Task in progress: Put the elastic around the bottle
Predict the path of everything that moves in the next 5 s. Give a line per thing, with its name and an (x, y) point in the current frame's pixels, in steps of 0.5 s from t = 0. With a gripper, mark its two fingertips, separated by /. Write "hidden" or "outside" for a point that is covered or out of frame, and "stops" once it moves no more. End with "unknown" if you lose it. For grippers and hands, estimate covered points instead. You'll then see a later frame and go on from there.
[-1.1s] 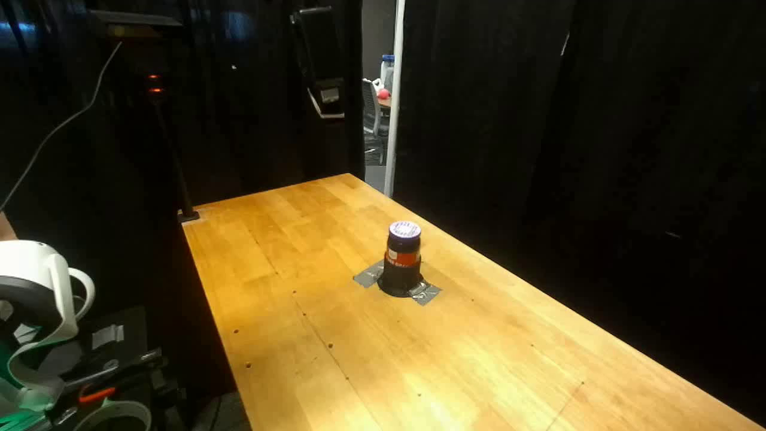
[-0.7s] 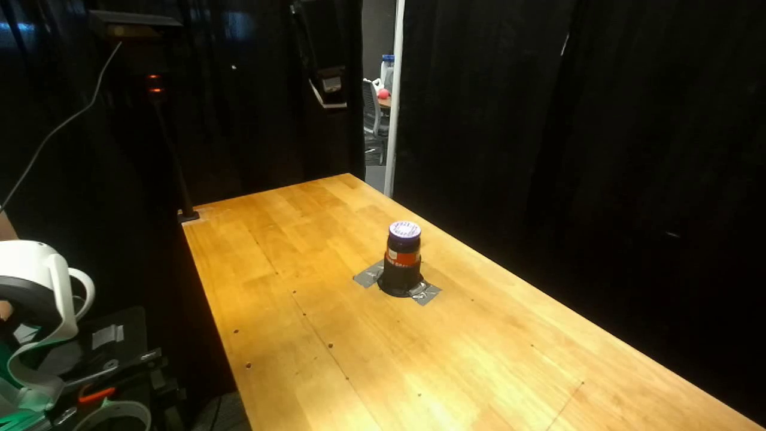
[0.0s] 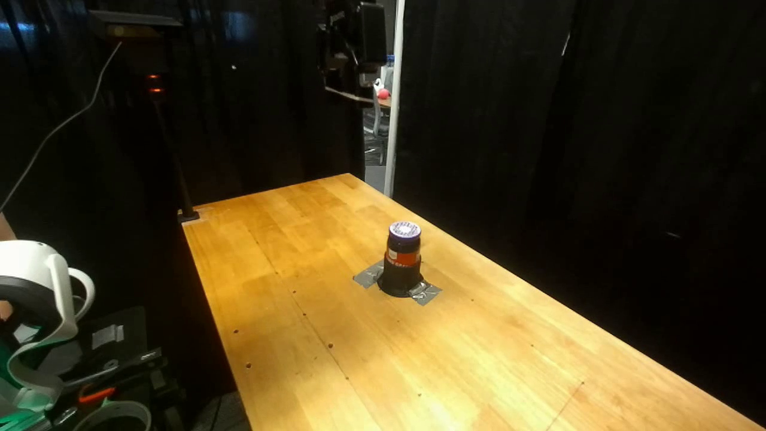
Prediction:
tan elastic band: (349, 96) (404, 130) (434, 169) (434, 199) (432, 210) (429, 218) (424, 226) (421, 231) (423, 225) (421, 217) (413, 223)
gripper: (368, 108)/(339, 106) (427, 140)/(391, 137) (455, 181)/(422, 173) (452, 213)/(423, 201) (445, 226)/(418, 210) (444, 232)/(417, 216) (438, 245)/(412, 228) (434, 245)/(408, 227) (442, 241)/(415, 223) (434, 232)/(407, 215) (426, 237)/(400, 219)

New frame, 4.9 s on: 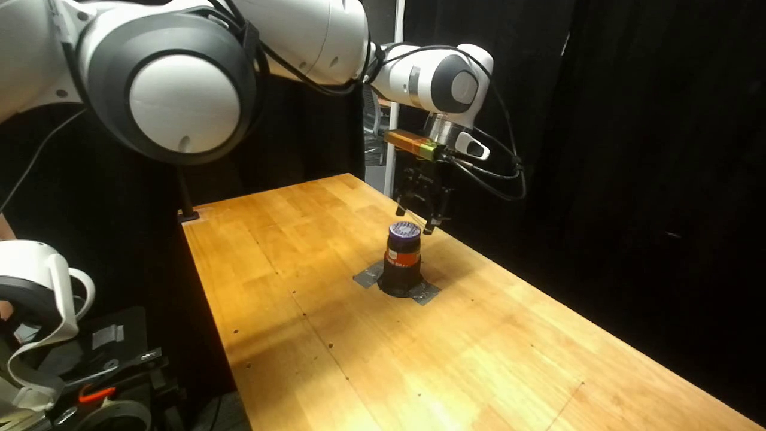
tan elastic band: (414, 220) (409, 230) (409, 234) (410, 237) (405, 241) stops
gripper: (427, 235)/(401, 217) (422, 243)/(396, 225) (423, 246)/(397, 227) (430, 251)/(404, 232) (424, 251)/(398, 232) (409, 260)/(383, 239) (406, 272)/(385, 252) (403, 272)/(397, 264) (420, 263)/(418, 261) (423, 247)/(421, 246) (395, 248)/(394, 246)

